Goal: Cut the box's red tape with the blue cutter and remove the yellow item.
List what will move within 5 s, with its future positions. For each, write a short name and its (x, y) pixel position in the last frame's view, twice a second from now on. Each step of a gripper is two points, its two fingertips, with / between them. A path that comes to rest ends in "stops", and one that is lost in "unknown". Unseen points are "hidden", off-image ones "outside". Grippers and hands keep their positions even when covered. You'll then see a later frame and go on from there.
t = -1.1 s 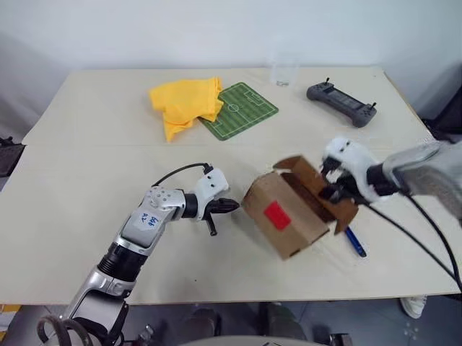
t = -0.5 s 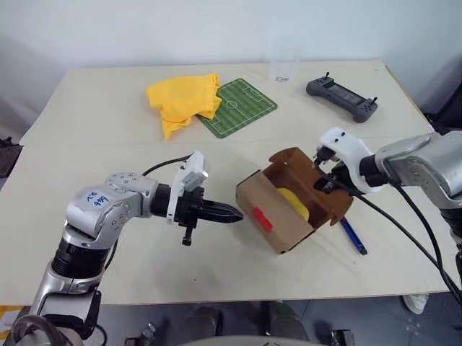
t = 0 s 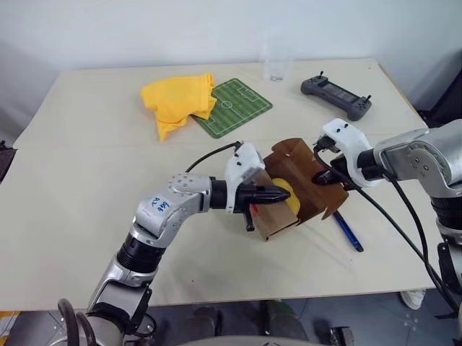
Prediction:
brown cardboard box with red tape: (295, 190) (294, 190) (288, 192) (283, 193) (274, 193) (276, 192) (274, 192) (283, 192) (276, 191) (273, 186) (265, 184)
yellow plush toy: (283, 198) (282, 199) (275, 199) (268, 198) (243, 198) (241, 203) (238, 206) (246, 206) (245, 201) (261, 171) (160, 177)
left gripper: (290, 192)/(290, 195) (265, 199)/(265, 202) (254, 202)/(253, 205) (243, 205)/(242, 208) (215, 207)/(217, 214) (178, 200)/(188, 218) (115, 218)/(131, 244) (187, 190)/(192, 227) (247, 189)/(250, 214) (261, 158)/(264, 169) (153, 170)/(158, 175)
right gripper: (313, 177)/(312, 180) (316, 178)/(315, 181) (316, 180)/(315, 184) (315, 183)/(315, 187) (314, 184)/(310, 193) (336, 166)/(325, 191) (346, 160)/(341, 208) (327, 175)/(327, 229) (332, 187)/(326, 237) (334, 181)/(323, 230) (283, 180)/(278, 230)

